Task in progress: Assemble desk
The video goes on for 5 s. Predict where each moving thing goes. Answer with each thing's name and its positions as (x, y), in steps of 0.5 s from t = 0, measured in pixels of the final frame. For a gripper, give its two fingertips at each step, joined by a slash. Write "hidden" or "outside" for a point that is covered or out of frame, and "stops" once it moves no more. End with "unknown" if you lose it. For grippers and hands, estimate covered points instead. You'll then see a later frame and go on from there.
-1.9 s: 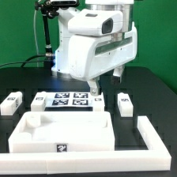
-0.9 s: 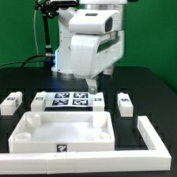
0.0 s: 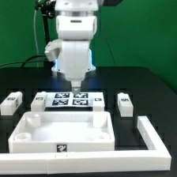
white square tabletop: (64, 132) (64, 132) (64, 132) (64, 132) (64, 132) (64, 132) (64, 132) (64, 132) (63, 131) (64, 131) (82, 137)
gripper: (78, 91)/(78, 81) (66, 108)/(68, 97) (63, 114)/(66, 105) (64, 110)/(65, 109) (64, 110)/(64, 109) (63, 112)/(65, 105) (64, 124)/(67, 112) (65, 122)/(67, 114) (65, 118)/(66, 117) (66, 118)/(66, 117) (83, 127)/(83, 125)

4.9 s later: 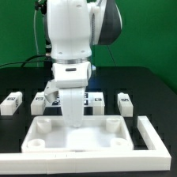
white square tabletop: (78, 137) (96, 137) stops
gripper: (79, 126)/(79, 124) (95, 127)/(95, 125) (95, 129)/(94, 123) (95, 133)/(93, 119) (95, 133)/(93, 119) (103, 120)/(107, 106) (111, 113)/(125, 102) (115, 108)/(137, 101) (116, 108)/(142, 103) (119, 104)/(144, 101) (117, 102)/(141, 99)

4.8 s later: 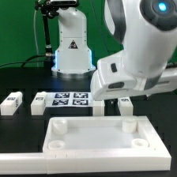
white table leg: (125, 105) hidden hidden hidden hidden (124, 73) (125, 74) (127, 75) (129, 84) (137, 85) (138, 91)
gripper: (117, 102)/(142, 99) (116, 108)/(140, 105) (119, 110)/(142, 107) (124, 110)/(137, 108) (125, 110)/(135, 108) (123, 93)/(134, 91) (123, 79)/(135, 77) (122, 71)/(135, 69) (123, 76)/(137, 74) (128, 69)/(144, 67) (128, 73)/(143, 72)

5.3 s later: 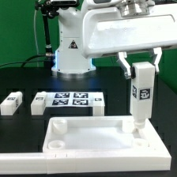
white square tabletop: (96, 137) (96, 137) (96, 137) (96, 136) (96, 136) (96, 136) (96, 136) (96, 135) (95, 134) (92, 133) (93, 133)
white table leg: (142, 95) (142, 105) (143, 113) (145, 115) (144, 114) (144, 113) (143, 113) (143, 112) (141, 112) (137, 113) (138, 116)
gripper: (135, 78)/(150, 76) (131, 93)/(146, 91) (137, 97)/(152, 95) (139, 99)/(154, 97) (137, 97)/(152, 95) (136, 97)/(151, 95) (135, 96)/(151, 94) (135, 97)/(150, 95) (136, 94)/(151, 93) (133, 97)/(148, 96) (129, 100)/(144, 99)

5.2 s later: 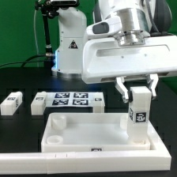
white square tabletop: (94, 133) (96, 135) (96, 135) (96, 135) (96, 135) (96, 135) (96, 136) (96, 137) stops
gripper: (132, 101)/(147, 99) (135, 102)/(150, 100) (126, 103)/(159, 99) (125, 103)/(158, 99) (123, 103)/(156, 97) (127, 104)/(161, 98) (134, 103)/(151, 101) (136, 103)/(150, 104) (138, 103)/(145, 105) (130, 103)/(163, 104) (126, 105)/(161, 102)

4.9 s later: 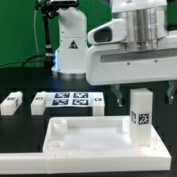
gripper: (127, 105)/(163, 103) (131, 105)/(156, 102) (135, 103)/(151, 104) (142, 102)/(150, 106) (135, 101)/(156, 107) (128, 105)/(164, 106) (128, 105)/(158, 103) (134, 104)/(150, 104) (138, 102)/(150, 106) (143, 102)/(149, 106) (127, 102)/(157, 108)

